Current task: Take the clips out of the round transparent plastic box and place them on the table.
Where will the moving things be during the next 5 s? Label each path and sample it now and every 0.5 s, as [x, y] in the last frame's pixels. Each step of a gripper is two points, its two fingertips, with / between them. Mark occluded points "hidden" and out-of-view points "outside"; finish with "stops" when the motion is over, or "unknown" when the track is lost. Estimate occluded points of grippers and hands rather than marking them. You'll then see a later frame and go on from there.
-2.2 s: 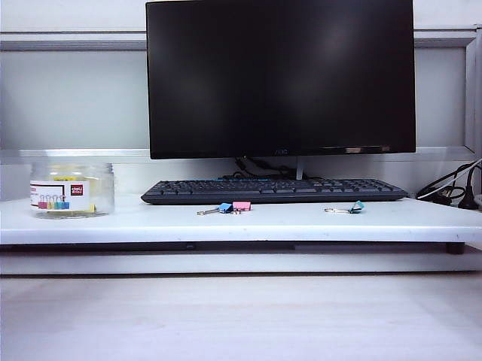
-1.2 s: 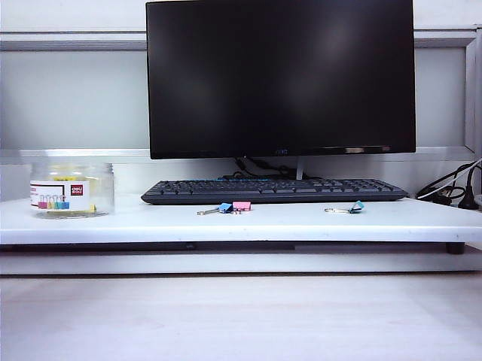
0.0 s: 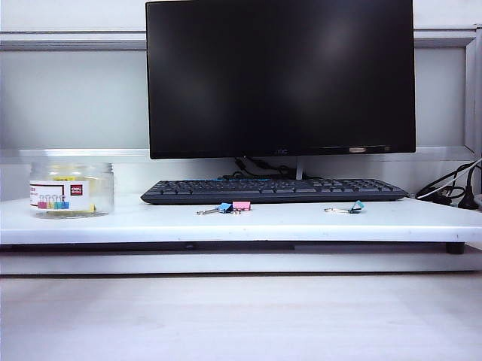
round transparent plastic box: [72, 190] [72, 190] [72, 190] [72, 190] [72, 190] [72, 190] [70, 190] [63, 190] stops
yellow binder clip: [63, 208] [63, 208] [63, 208] [63, 208] [63, 208] [63, 208] [61, 208] [54, 208] stops
yellow binder clip: [87, 208] [87, 208] [87, 208] [87, 208] [87, 208] [87, 208] [85, 208] [79, 207] stops
robot's left gripper: outside outside outside [17, 71]/[37, 62] [54, 126]/[73, 124] [58, 149]/[76, 148] [80, 162]/[97, 163] [76, 153]/[93, 155] [72, 158]/[89, 162] [61, 175]/[79, 180] [68, 168]/[85, 172]

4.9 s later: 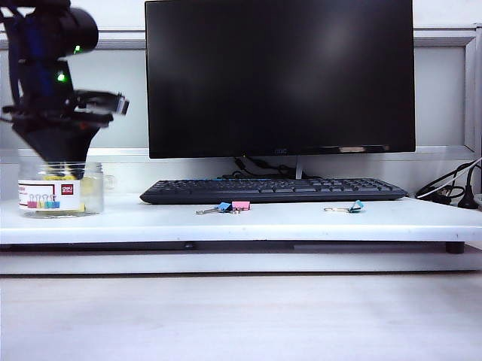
round transparent plastic box: [61, 190] [61, 190] [60, 191] [57, 191] [53, 191] [49, 192] [43, 192] stops
yellow binder clip: [53, 208] [53, 208] [51, 209] [48, 209] [43, 210] [39, 211] [33, 211] [30, 211] stops
yellow binder clip: [78, 208] [78, 208] [77, 208] [73, 209] [67, 210] [63, 210] [55, 211] [51, 211] stops
robot's left gripper: [63, 175]/[80, 179] [61, 179]/[78, 182] [50, 187]/[69, 189] [48, 201]/[67, 203] [48, 203]/[75, 206] [49, 207]/[70, 211] [28, 206]/[52, 212] [37, 180]/[63, 184] [21, 182]/[47, 186] [21, 190]/[47, 195] [22, 195]/[48, 199]

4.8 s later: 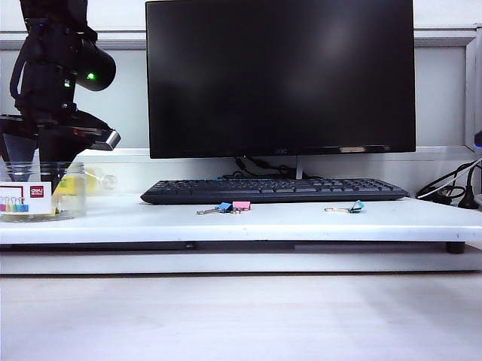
round transparent plastic box: [40, 192] [41, 192] [43, 192] [47, 192] [51, 192] [55, 191] [57, 191] [58, 191] stops
yellow binder clip: [29, 211] [29, 212] [32, 212] [36, 211] [40, 210] [42, 210] [44, 210] [45, 210] stops
yellow binder clip: [50, 211] [51, 212] [55, 212] [61, 212] [64, 211] [67, 211] [70, 211] [72, 211] stops
robot's left gripper: [21, 194]/[47, 199] [21, 205]/[47, 209] [26, 210]/[43, 213] [36, 211]/[48, 213] [38, 212]/[55, 215] [40, 208]/[63, 212] [42, 211]/[69, 216] [44, 218]/[63, 222] [44, 218]/[63, 222] [48, 213]/[65, 215] [52, 191]/[69, 193]

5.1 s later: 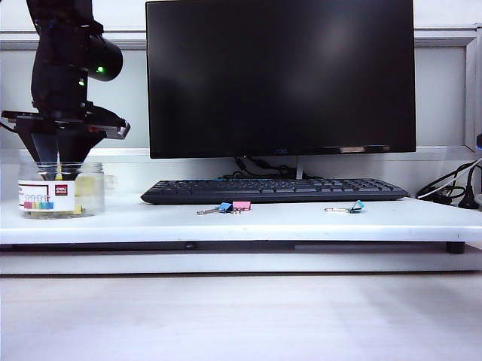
yellow binder clip: [49, 209] [49, 209] [49, 209] [49, 209] [49, 209] [53, 209] [55, 209] [58, 202] [65, 165] [87, 126] [162, 110]
robot's left gripper: [51, 188]/[68, 190] [56, 183]/[72, 186] [55, 189]/[71, 192] [47, 194]/[66, 198] [47, 204]/[66, 209] [49, 208]/[67, 212] [54, 210]/[66, 212] [54, 207]/[66, 209] [57, 179]/[69, 181] [80, 128]/[93, 127] [159, 108]/[170, 106]

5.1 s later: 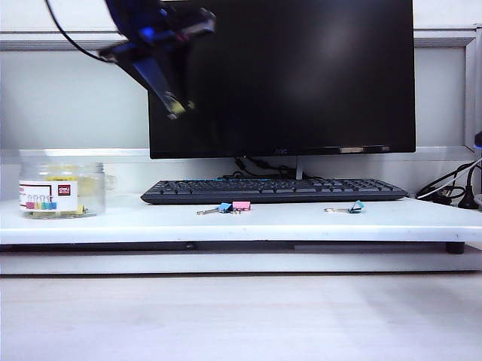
yellow binder clip: [176, 108] [182, 163] [187, 199] [190, 205] stops
robot's left gripper: [173, 109]/[185, 107] [180, 173]/[192, 172] [185, 204]/[197, 204] [178, 208]/[204, 208] [169, 161]/[201, 159] [101, 100]/[122, 106] [83, 104]/[105, 109] [60, 106]/[82, 111] [66, 109]/[88, 112] [64, 110]/[86, 113] [65, 119]/[87, 122]
robot's right gripper: outside outside outside outside outside outside outside outside [475, 34]/[475, 53] outside outside

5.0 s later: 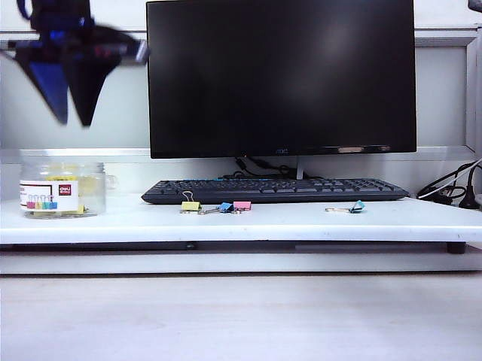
yellow binder clip: [77, 210] [77, 210] [77, 210] [76, 211] [74, 212] [70, 213] [67, 212] [65, 210] stops
robot's left gripper: [63, 127]/[85, 129] [69, 144]/[89, 150] [53, 166]/[75, 167] [59, 179]/[80, 179] [61, 193]/[83, 191] [74, 210]/[95, 207] [65, 216]/[75, 217] [77, 212]/[81, 212] [83, 191]/[85, 191] [56, 196]/[76, 197] [48, 195]/[83, 197]

